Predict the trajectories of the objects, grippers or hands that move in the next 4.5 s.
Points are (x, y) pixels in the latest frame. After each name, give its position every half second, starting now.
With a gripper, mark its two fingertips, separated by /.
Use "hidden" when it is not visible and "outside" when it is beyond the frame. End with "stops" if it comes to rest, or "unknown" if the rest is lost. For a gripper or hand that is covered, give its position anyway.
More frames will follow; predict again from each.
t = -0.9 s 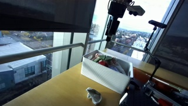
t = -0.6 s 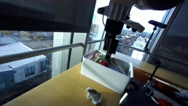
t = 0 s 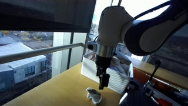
small white sock: (94, 96) (94, 96) (94, 96) (93, 95) (96, 80) (106, 48) (109, 53) (112, 57) (114, 59) (114, 59)
gripper: (98, 76)/(101, 88) (96, 89)/(99, 102) (94, 94)/(97, 105) (94, 96)/(95, 100) (98, 84)/(98, 84) (106, 49)/(106, 49) (117, 44)/(117, 44) (118, 47)/(118, 48) (121, 47)/(118, 49) (123, 45)/(119, 47)

